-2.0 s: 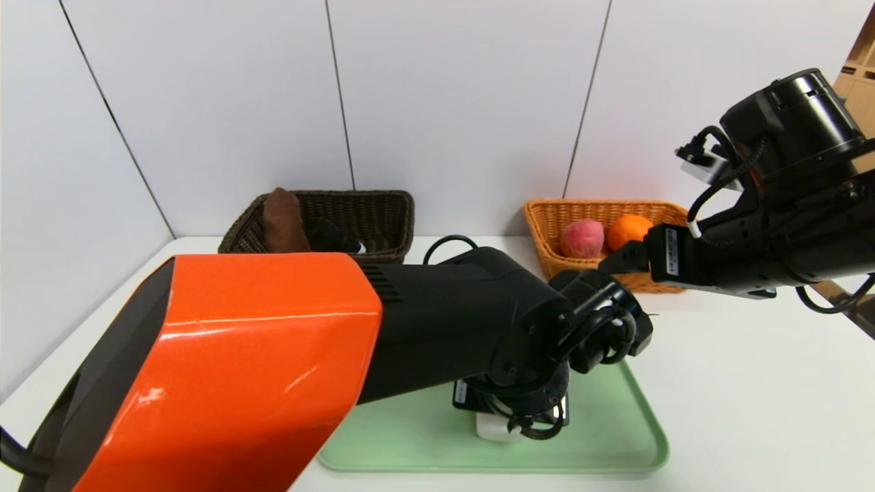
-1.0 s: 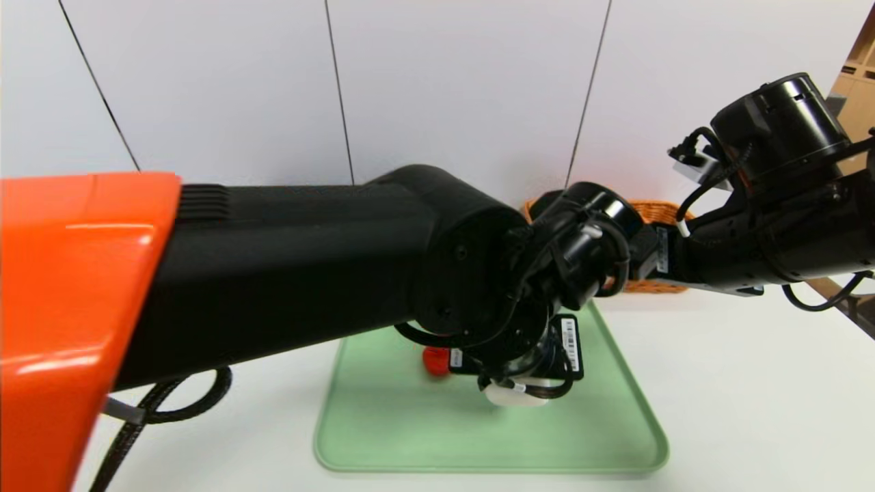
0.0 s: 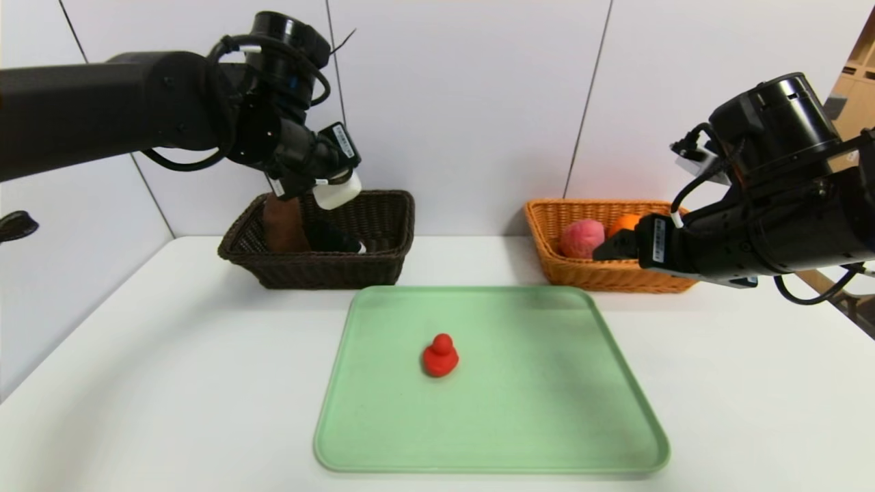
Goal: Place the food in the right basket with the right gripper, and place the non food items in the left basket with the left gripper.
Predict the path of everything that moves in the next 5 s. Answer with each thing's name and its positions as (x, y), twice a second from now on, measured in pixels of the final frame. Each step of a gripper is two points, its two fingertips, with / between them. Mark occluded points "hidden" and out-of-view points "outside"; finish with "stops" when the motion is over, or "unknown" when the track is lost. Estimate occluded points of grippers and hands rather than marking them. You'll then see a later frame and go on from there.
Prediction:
white soap bar: (336, 189) (338, 218) (348, 225) (359, 231) hidden hidden hidden hidden hidden hidden hidden
robot's left gripper: (319, 181)/(352, 164) (322, 208)/(350, 195) (326, 220)/(353, 208) (324, 223)/(356, 208) (316, 210)/(362, 191) (364, 237)/(435, 217) (377, 316)/(464, 316) (393, 337)/(476, 348) (410, 350)/(485, 366) (407, 350)/(477, 365) (408, 345)/(474, 360)
robot's right gripper: (607, 257)/(681, 271) (606, 254)/(680, 268) (605, 253)/(679, 267) (605, 254)/(678, 268) (606, 250)/(678, 263) (628, 246)/(702, 256) (641, 253)/(710, 251) (644, 260)/(713, 257) (647, 272)/(718, 268) (641, 279)/(711, 274) (634, 284)/(702, 277)

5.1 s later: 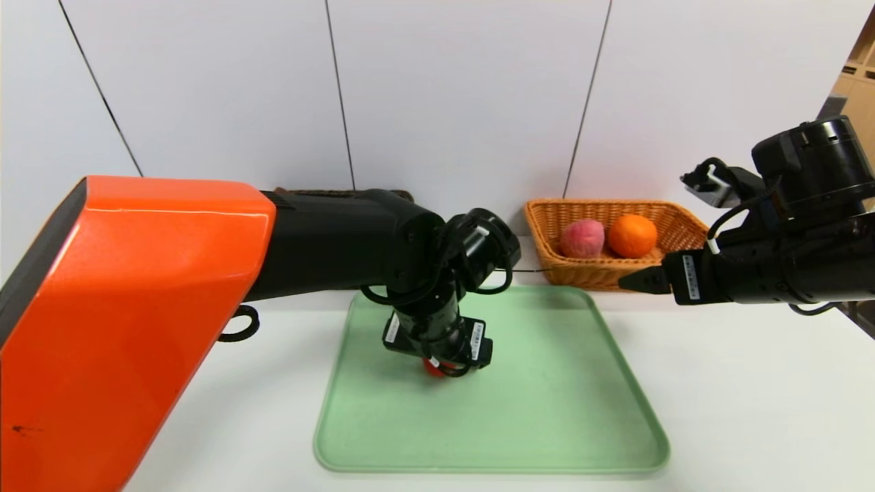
red rubber duck: (440, 357) (440, 357) (440, 357) (441, 357) (431, 344) (392, 291) (352, 238) (333, 218) (338, 237) stops
robot's left gripper: (409, 345)/(475, 360) (414, 346)/(479, 360) (406, 351)/(473, 368) (426, 352)/(457, 360) (432, 348)/(460, 354) (393, 251)/(424, 245) (312, 195)/(336, 185) (322, 230)/(342, 222) (313, 242)/(350, 228) (268, 160)/(324, 142) (89, 25)/outside
robot's right gripper: (633, 285)/(702, 278) (625, 281)/(692, 275) (620, 284)/(685, 277) (621, 286)/(686, 279) (624, 284)/(690, 278) (629, 284)/(696, 278) (627, 282)/(694, 276) (632, 273)/(699, 270) (626, 253)/(692, 250) (638, 236)/(707, 234) (676, 228)/(753, 226)

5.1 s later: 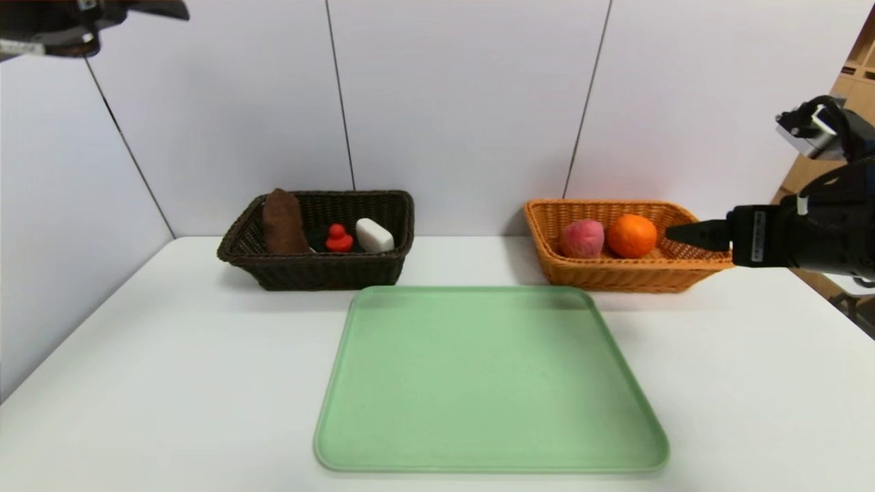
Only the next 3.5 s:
robot's left gripper: (64, 46)/(167, 21) outside outside outside outside outside outside outside
robot's right gripper: (686, 237)/(766, 235) (822, 285)/outside outside stops

